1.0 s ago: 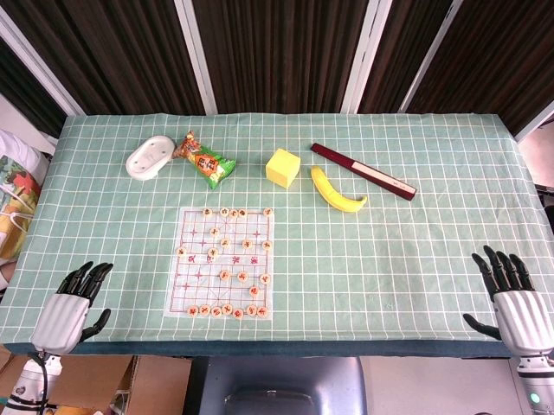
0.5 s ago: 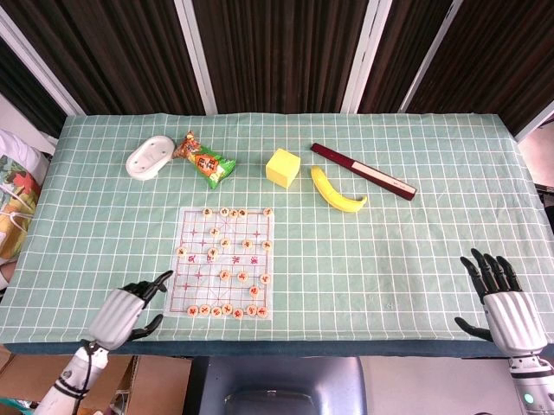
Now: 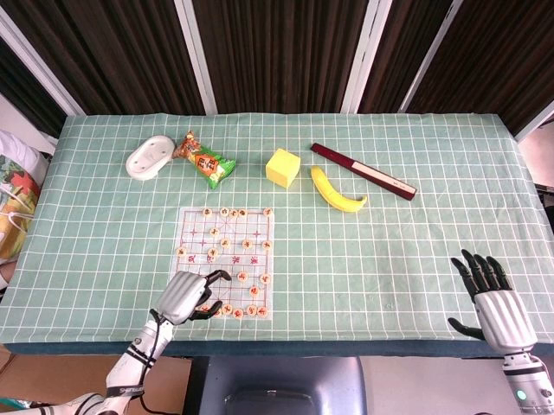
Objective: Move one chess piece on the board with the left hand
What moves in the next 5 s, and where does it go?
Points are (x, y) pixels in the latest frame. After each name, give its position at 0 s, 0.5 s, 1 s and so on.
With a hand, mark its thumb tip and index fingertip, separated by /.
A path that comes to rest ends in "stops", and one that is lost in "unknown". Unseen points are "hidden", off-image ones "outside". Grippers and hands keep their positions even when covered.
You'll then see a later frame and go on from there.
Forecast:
round wooden chess piece with red character: (254, 290) (254, 290) (254, 290) (254, 290) (254, 290) (254, 290) (248, 286) (228, 280) (224, 285) stops
left robot hand: (220, 303)/(230, 279) (249, 297)/(258, 278) (254, 295)/(261, 280) (255, 297)/(261, 282) (250, 300)/(257, 284) (253, 297)/(256, 284) (247, 294)/(251, 280) (227, 287)/(231, 273) (222, 292)/(226, 278) stops

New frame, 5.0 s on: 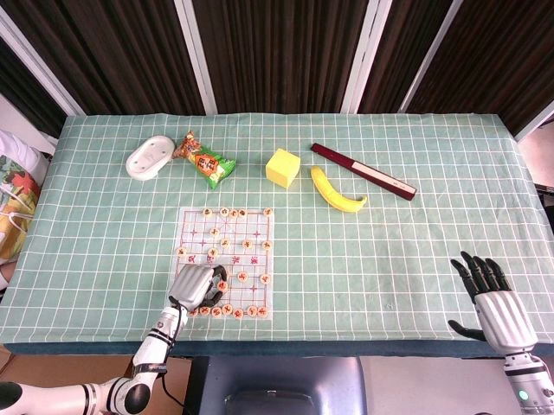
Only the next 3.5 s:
left robot hand: (221, 292)/(224, 279) (222, 294)/(227, 281) (217, 293)/(222, 280) (214, 293)/(219, 279) (214, 292)/(221, 273) (182, 298)/(190, 267) (116, 314)/(118, 274) (89, 321)/(86, 274)

